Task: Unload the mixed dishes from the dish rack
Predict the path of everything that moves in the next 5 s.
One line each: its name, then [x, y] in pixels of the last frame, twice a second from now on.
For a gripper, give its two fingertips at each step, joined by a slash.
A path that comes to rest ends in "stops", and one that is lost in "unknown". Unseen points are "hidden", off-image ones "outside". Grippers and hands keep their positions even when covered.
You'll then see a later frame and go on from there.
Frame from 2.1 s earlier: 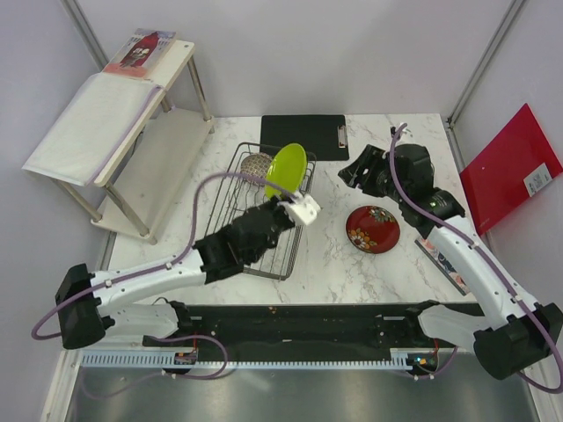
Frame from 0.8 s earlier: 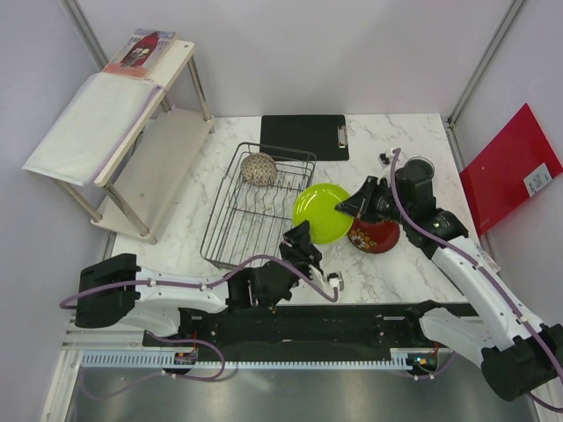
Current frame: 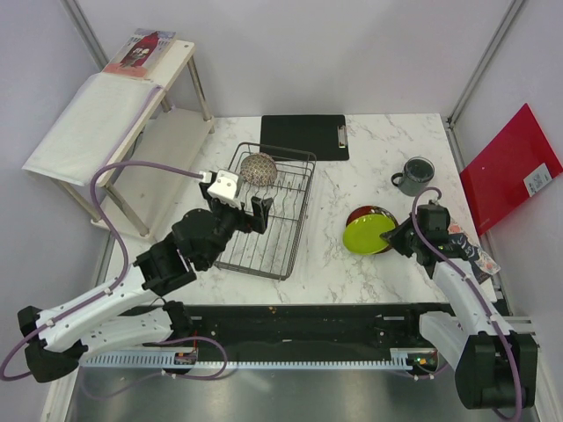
lime green plate: [369, 234] [366, 222] [371, 227] stops
robot's left gripper: [239, 187]/[271, 198] [238, 202]/[269, 212] [243, 205]/[274, 216] [244, 208]/[274, 219] [233, 188]/[266, 191] [222, 195]/[254, 195] [223, 217]/[254, 217] [224, 218]/[254, 218] [249, 153]/[276, 169] [232, 152]/[260, 161] [203, 185]/[233, 175]
robot's right gripper: [384, 237]/[384, 237] [381, 226]/[381, 226] [380, 232]/[389, 240] [392, 230]/[403, 240] [353, 202]/[365, 207] [321, 191]/[336, 193] [310, 190]/[324, 192] [309, 180]/[323, 183] [321, 174]/[336, 176] [325, 194]/[341, 194] [284, 181]/[300, 175]

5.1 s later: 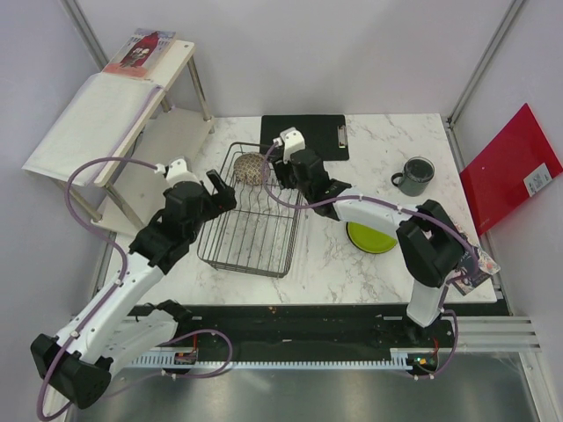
brown patterned bowl: [252, 169] [252, 169] [251, 170] [250, 172] [256, 170] [264, 158] [267, 142] [338, 150] [350, 181] [360, 201] [369, 216]
robot's left gripper: [204, 201]/[232, 189] [200, 224]/[227, 213] [204, 232]/[230, 220] [215, 242]/[238, 229] [218, 247]/[240, 233] [218, 250]/[241, 236] [219, 249]/[241, 235] [222, 247]/[243, 233] [227, 248]/[248, 235] [228, 253]/[250, 239] [230, 254]/[251, 241]
robot's right gripper: [278, 171]/[294, 163] [265, 174]/[276, 166] [257, 162]/[265, 157] [265, 161]/[265, 161] [270, 163]/[270, 163] [281, 159]/[281, 159] [289, 133]/[289, 133] [358, 146]/[358, 146] [364, 190]/[364, 190] [370, 221]/[370, 221] [383, 231]/[383, 231]

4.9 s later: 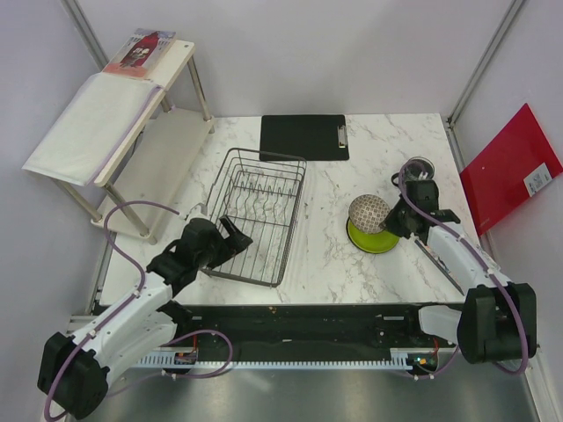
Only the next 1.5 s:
brown patterned bowl: [369, 214] [369, 222] stops
robot's left gripper: [229, 253]/[250, 240] [230, 254]/[252, 241] [231, 253]/[253, 240] [238, 246]/[261, 236]
robot's right gripper: [382, 226]/[382, 226] [382, 237]/[384, 238] [380, 221]/[393, 230] [330, 201]/[351, 203]

